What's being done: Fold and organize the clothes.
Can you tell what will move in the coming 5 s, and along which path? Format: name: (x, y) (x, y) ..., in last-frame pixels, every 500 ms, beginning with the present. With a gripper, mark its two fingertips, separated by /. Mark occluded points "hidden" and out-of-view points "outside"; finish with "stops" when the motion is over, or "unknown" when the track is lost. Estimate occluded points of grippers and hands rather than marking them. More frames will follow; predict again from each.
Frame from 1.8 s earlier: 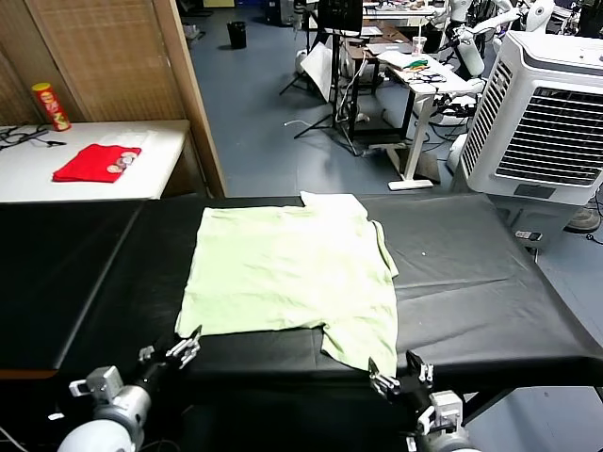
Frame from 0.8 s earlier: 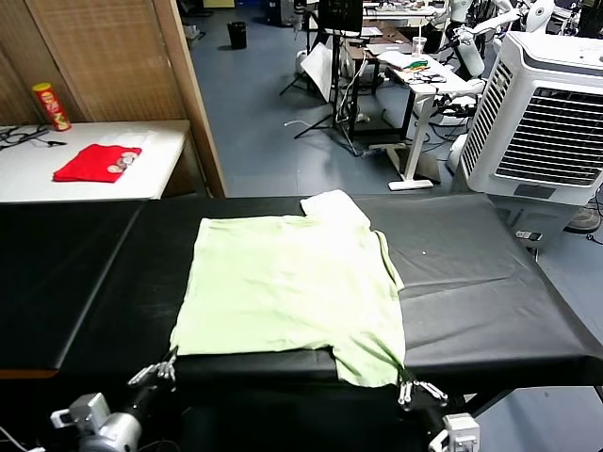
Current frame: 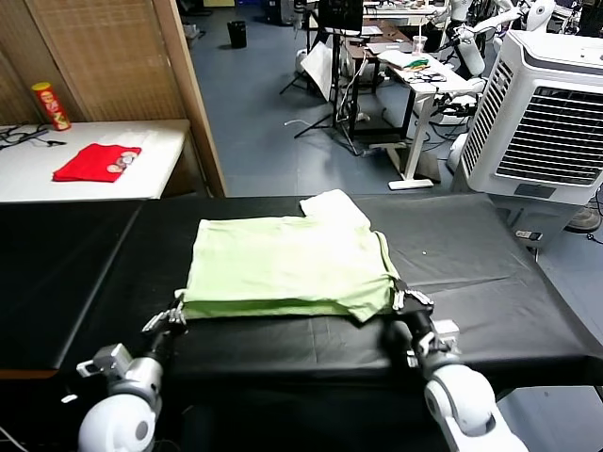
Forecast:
light green polo shirt: (292, 262) (292, 260) (292, 258) (292, 257) (292, 258) (292, 268) (290, 288) (286, 301) stops
robot's left gripper: (185, 296)/(188, 295) (185, 287)/(188, 286) (179, 285)/(193, 281) (173, 311)/(205, 304) (179, 312)/(202, 308) (185, 319)/(188, 318) (173, 350)/(176, 350) (147, 355)/(179, 354) (153, 268)/(190, 265) (178, 248)/(208, 245) (181, 254)/(210, 251)
robot's right gripper: (390, 270)/(387, 270) (381, 252)/(379, 253) (400, 260)/(370, 266) (402, 290)/(369, 296) (387, 297)/(384, 297) (397, 312)/(394, 312) (400, 347)/(393, 348) (424, 322)/(384, 328) (418, 224)/(384, 228) (377, 218)/(349, 222) (359, 222)/(338, 225)

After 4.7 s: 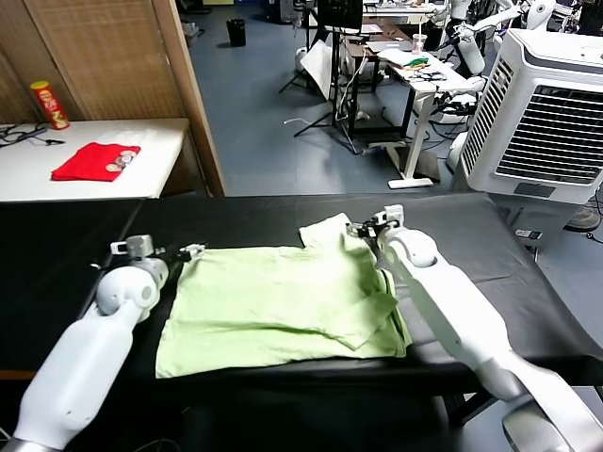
light green polo shirt: (286, 301) (286, 301) (287, 296) (285, 308) (283, 318) (284, 322) (284, 322) (282, 320) stops
robot's left gripper: (178, 250)/(208, 247) (187, 254)/(209, 252) (197, 246)/(199, 245) (177, 256)/(180, 256) (169, 299)/(172, 300) (167, 320)/(183, 321) (163, 299)/(198, 296) (174, 300)/(193, 297) (177, 294)/(180, 294) (156, 296)/(188, 291) (156, 328)/(189, 319)
robot's right gripper: (369, 218)/(342, 222) (351, 225)/(343, 226) (354, 210)/(352, 210) (384, 243)/(382, 244) (388, 288)/(385, 289) (404, 290)/(377, 297) (400, 258)/(367, 264) (383, 267)/(368, 269) (377, 269)/(373, 270) (399, 272)/(366, 277) (399, 278)/(364, 283)

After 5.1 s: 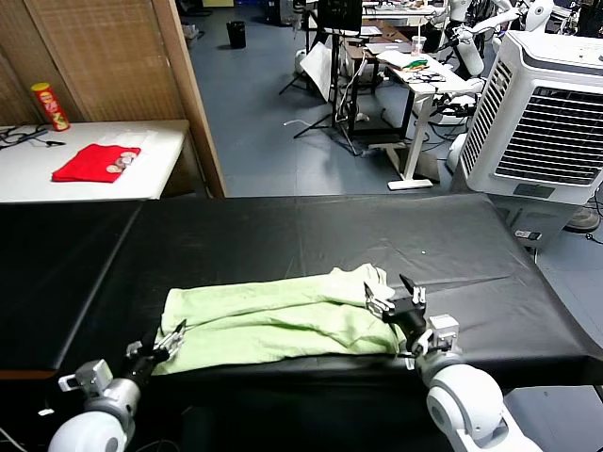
light green polo shirt: (278, 320) (246, 318) (214, 316) (221, 314) (240, 313) (246, 315) (246, 315) (246, 315) (246, 315) (246, 315) (219, 309)
robot's left gripper: (159, 330)/(189, 322) (162, 324)/(166, 324) (87, 300)/(92, 300) (178, 297)/(182, 297) (260, 290)/(263, 290) (278, 293)/(281, 293) (258, 281)/(290, 278) (184, 287)/(221, 283) (179, 304)/(210, 295) (196, 313)/(213, 299) (191, 299)/(194, 297)
robot's right gripper: (401, 277)/(365, 283) (406, 274)/(369, 279) (416, 274)/(378, 278) (424, 284)/(385, 286) (428, 292)/(389, 293) (415, 294)/(377, 297) (371, 287)/(336, 293) (322, 285)/(290, 297) (327, 276)/(293, 287) (343, 273)/(307, 283) (348, 276)/(312, 286)

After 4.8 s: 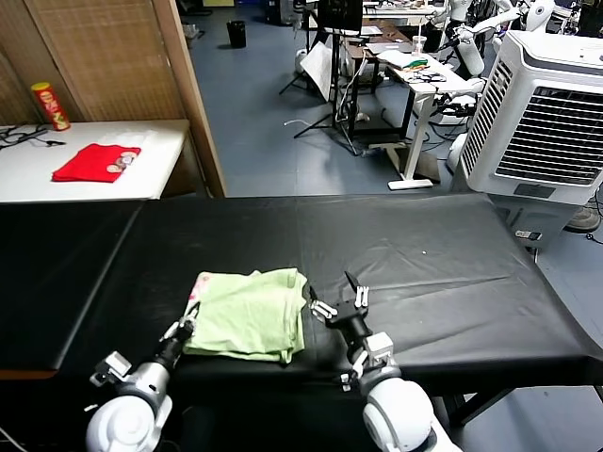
light green polo shirt: (246, 315) (179, 301) (161, 297) (176, 300) (228, 304) (243, 307) (247, 313) (250, 316) (256, 314) (266, 310) (276, 306)
robot's left gripper: (200, 306)/(204, 304) (152, 285)/(156, 285) (82, 249)/(87, 251) (211, 297)/(215, 299) (252, 290)/(284, 305) (252, 289)/(289, 304) (282, 316)/(314, 329) (242, 284)/(278, 296) (223, 285)/(260, 294) (203, 294)/(240, 301) (192, 314)/(231, 319)
robot's right gripper: (345, 274)/(309, 284) (348, 276)/(311, 287) (344, 278)/(308, 288) (352, 290)/(316, 299) (330, 301)/(296, 311) (328, 312)/(295, 321) (347, 321)/(313, 333) (318, 329)/(289, 328) (311, 297)/(309, 298) (371, 280)/(343, 299) (422, 329)/(382, 337)

